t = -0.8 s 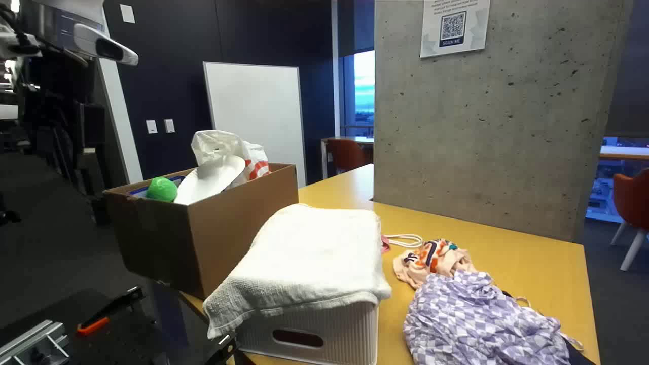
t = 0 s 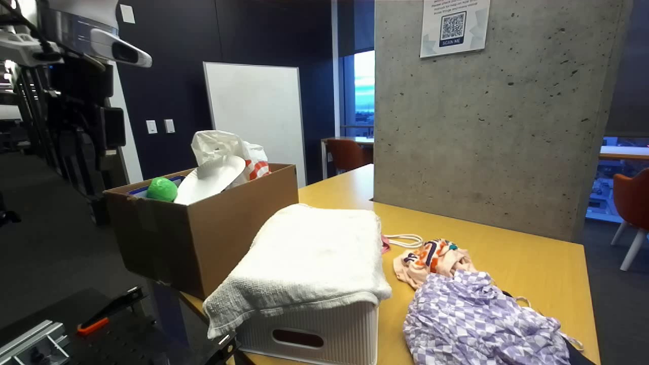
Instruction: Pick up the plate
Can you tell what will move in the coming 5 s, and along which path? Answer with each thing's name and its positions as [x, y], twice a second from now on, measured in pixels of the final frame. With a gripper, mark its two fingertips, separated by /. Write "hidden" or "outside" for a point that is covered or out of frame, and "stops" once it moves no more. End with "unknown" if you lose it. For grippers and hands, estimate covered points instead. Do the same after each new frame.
white plate: [209, 184] [209, 184] [209, 184] [209, 184] [208, 184] [207, 184] [210, 179] [220, 168] [232, 159] [230, 160] [224, 160]
green ball: [161, 192] [161, 192] [161, 192] [161, 192] [161, 192] [160, 191] [167, 197] [184, 211] hidden hidden hidden
gripper: [103, 169]/[68, 156] [189, 171]/[154, 164] [230, 147]/[196, 145] [247, 164]/[214, 163] [253, 175]/[224, 174] [242, 172]/[230, 172] [236, 168]/[236, 168] [244, 145]/[244, 145] [256, 128]/[256, 128] [258, 141]/[258, 141] [248, 139]/[248, 139]

